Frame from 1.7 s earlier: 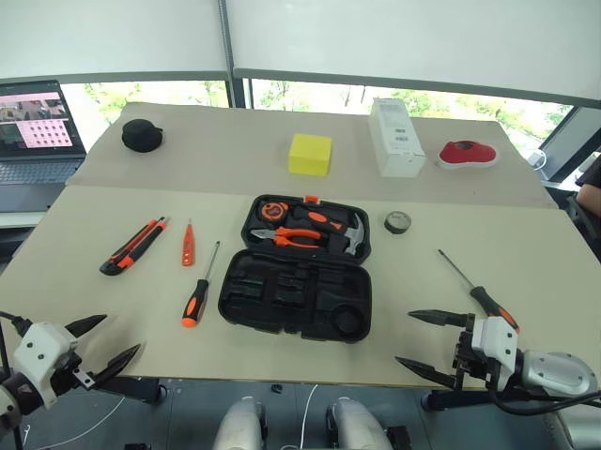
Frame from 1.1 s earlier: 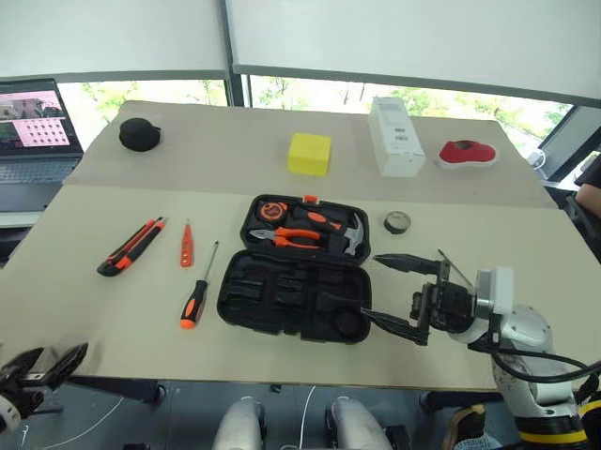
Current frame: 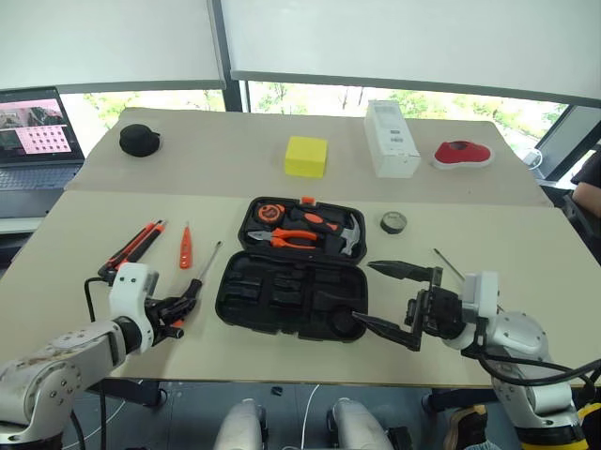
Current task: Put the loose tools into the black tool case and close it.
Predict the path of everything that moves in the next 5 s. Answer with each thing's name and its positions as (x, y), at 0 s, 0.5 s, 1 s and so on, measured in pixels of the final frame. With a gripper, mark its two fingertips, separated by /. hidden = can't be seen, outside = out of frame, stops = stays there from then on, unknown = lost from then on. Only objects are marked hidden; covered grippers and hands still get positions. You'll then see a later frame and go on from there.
black and orange screwdriver: (194, 290) (239, 279) (283, 268) (294, 266) stops
black and orange screwdriver: (485, 296) (485, 296) (485, 296) (485, 296) (485, 296) (485, 296) (485, 296) (485, 296) (485, 296) (484, 288) (414, 259)
left gripper: (187, 297)/(196, 301) (231, 281)/(236, 286) (276, 265)/(276, 272) (285, 247)/(291, 268) (277, 231)/(290, 265) (260, 238)/(272, 274) (242, 244)/(254, 283) (225, 264)/(234, 306) (224, 280)/(231, 324) (241, 266)/(249, 312) (232, 267)/(244, 309)
right gripper: (367, 263)/(351, 312) (386, 270)/(366, 318) (404, 276)/(381, 323) (401, 284)/(379, 330) (404, 291)/(382, 334) (444, 300)/(414, 336) (484, 309)/(446, 337) (527, 316)/(483, 338) (538, 315)/(501, 331) (508, 300)/(488, 311) (432, 269)/(426, 281)

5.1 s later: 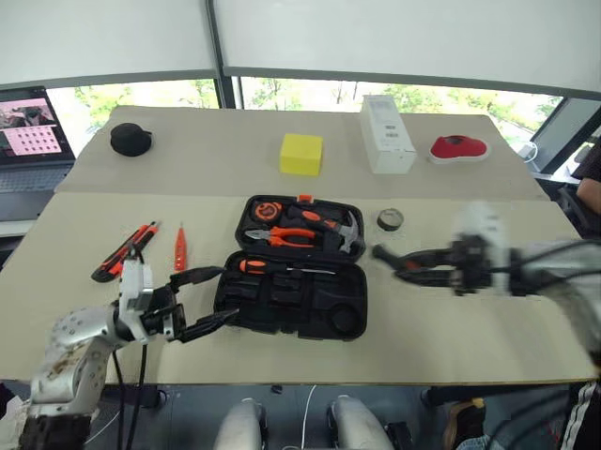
black and orange screwdriver: (379, 251) (316, 279) stops
orange voltage tester pen: (189, 245) (189, 245) (189, 245) (189, 245) (189, 245) (189, 245) (189, 245) (189, 245) (191, 244) (203, 232) (238, 242)
left gripper: (225, 269)/(239, 309) (214, 294)/(231, 337) (215, 289)/(234, 331) (216, 285)/(234, 326) (215, 280)/(234, 321) (173, 288)/(201, 319) (109, 298)/(149, 311) (135, 271)/(170, 273) (185, 242)/(205, 242) (204, 227)/(215, 230) (239, 234)/(242, 244)
right gripper: (398, 259)/(393, 273) (340, 275)/(338, 290) (334, 267)/(333, 290) (322, 268)/(321, 284) (310, 274)/(309, 279) (330, 263)/(325, 280) (384, 240)/(369, 277) (400, 229)/(381, 271) (384, 226)/(369, 271) (385, 227)/(369, 271) (389, 239)/(373, 285)

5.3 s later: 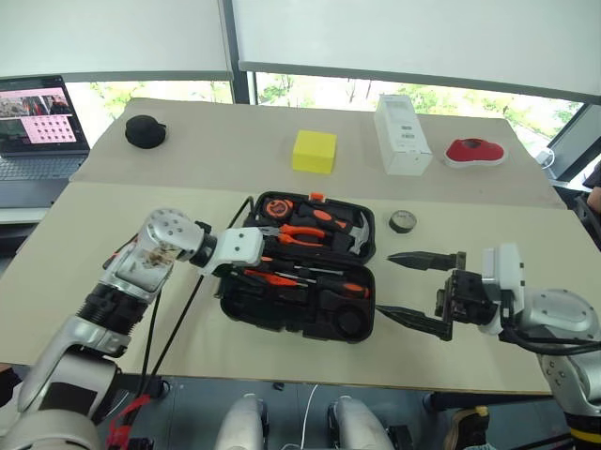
left gripper: (266, 274)/(264, 284) (271, 275)/(267, 286) (274, 275)/(269, 290) (277, 268)/(264, 302) (281, 269)/(275, 288) (285, 271)/(284, 278) (283, 274)/(281, 279) (234, 269)/(243, 278) (98, 302)/(140, 312) (65, 288)/(110, 287) (106, 242)/(135, 247)
right gripper: (386, 258)/(375, 306) (385, 260)/(370, 307) (381, 260)/(367, 307) (378, 261)/(363, 307) (375, 261)/(360, 307) (372, 262)/(358, 308) (374, 263)/(359, 307) (381, 259)/(366, 301) (390, 260)/(374, 304) (375, 248)/(358, 295) (365, 239)/(345, 288)

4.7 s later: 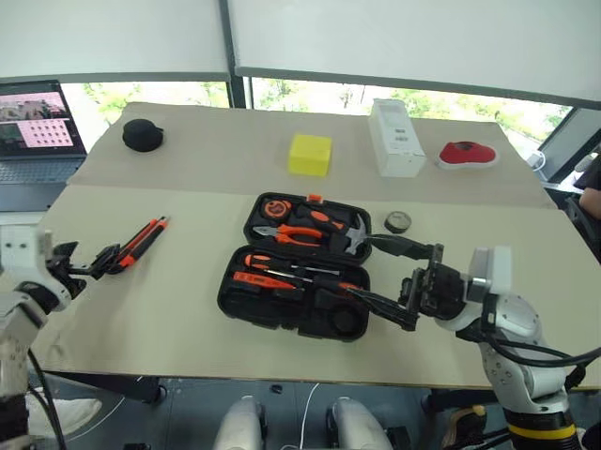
orange and black utility knife: (134, 247) (132, 246) (248, 258) (267, 303) (271, 304) (275, 305) stops
left gripper: (78, 242)/(120, 245) (125, 243)/(145, 249) (237, 248)/(235, 272) (255, 294)/(254, 311) (263, 291)/(262, 303) (271, 287)/(270, 296) (275, 293)/(274, 299) (282, 297)/(280, 302) (233, 274)/(242, 294) (219, 242)/(233, 275) (243, 237)/(256, 270)
right gripper: (364, 238)/(346, 288) (365, 239)/(345, 288) (394, 285)/(383, 337) (399, 282)/(386, 335) (396, 273)/(381, 323) (393, 263)/(376, 311) (392, 264)/(374, 310) (401, 266)/(381, 309) (468, 284)/(436, 310) (473, 239)/(441, 261) (421, 207)/(402, 235)

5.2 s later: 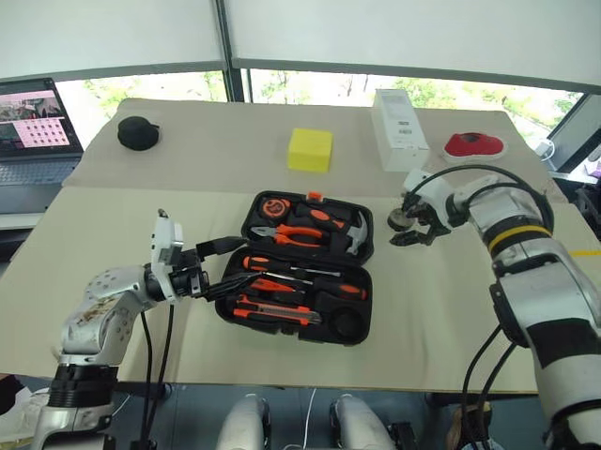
black and orange screwdriver: (320, 282) (320, 282) (320, 282) (320, 282) (320, 282) (320, 282) (320, 282) (333, 288) stops
orange voltage tester pen: (267, 280) (267, 280) (267, 280) (267, 280) (267, 280) (267, 280) (267, 280) (277, 293) stops
orange and black utility knife: (275, 307) (275, 307) (275, 307) (275, 307) (275, 307) (275, 307) (275, 307) (289, 319) stops
roll of black tape: (398, 222) (395, 220) (361, 234) (339, 317) (343, 315) (346, 318) (346, 318) (365, 323) stops
left gripper: (249, 240)/(263, 273) (246, 243)/(257, 280) (228, 281)/(232, 333) (230, 292)/(230, 343) (228, 284)/(229, 334) (208, 262)/(224, 297) (231, 226)/(232, 230) (252, 257)/(252, 262) (208, 247)/(231, 260) (226, 240)/(242, 248) (249, 237)/(253, 244)
right gripper: (402, 212)/(389, 241) (389, 212)/(385, 228) (364, 234)/(360, 248) (342, 322)/(338, 336) (339, 311)/(343, 333) (358, 297)/(362, 325) (373, 269)/(372, 272) (378, 270)/(378, 275) (401, 262)/(389, 280) (393, 252)/(381, 266) (377, 244)/(371, 253)

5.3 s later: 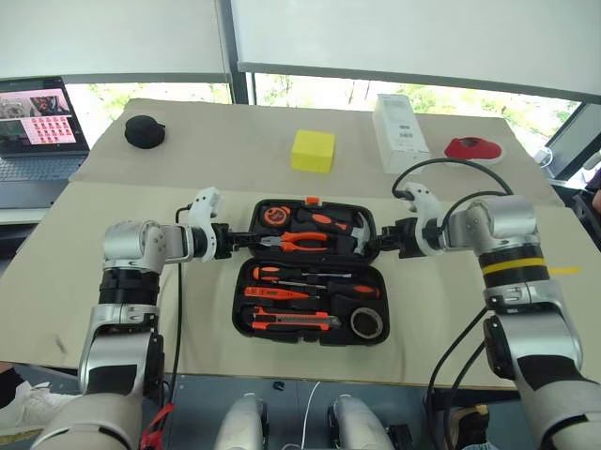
black tool case: (311, 273) (310, 281) (310, 292) (309, 315) (308, 320) (295, 275) (293, 263) stops
black and orange screwdriver: (296, 274) (294, 281) (291, 290) hidden hidden hidden hidden hidden hidden hidden hidden
black and orange screwdriver: (333, 288) (332, 295) (330, 303) hidden hidden hidden hidden hidden hidden hidden hidden
orange voltage tester pen: (277, 293) (275, 301) (272, 311) hidden hidden hidden hidden hidden hidden hidden hidden
orange and black utility knife: (289, 319) (288, 327) (286, 338) hidden hidden hidden hidden hidden hidden hidden hidden
roll of black tape: (365, 323) (365, 329) (365, 338) hidden hidden hidden hidden hidden hidden hidden hidden
left gripper: (262, 235)/(260, 241) (248, 245)/(248, 251) (233, 259)/(235, 265) (228, 270)/(231, 280) (237, 270)/(237, 277) (229, 278)/(229, 285) (235, 256)/(236, 260) (273, 248)/(274, 253) (290, 246)/(291, 251) stops
right gripper: (368, 240)/(365, 246) (374, 250)/(371, 256) (383, 263)/(379, 268) (398, 315)/(393, 324) (374, 359)/(373, 363) (344, 290)/(344, 295) (353, 286)/(353, 289) (343, 287)/(342, 291) (334, 279)/(333, 282) (331, 269)/(330, 273) (329, 269)/(328, 273)

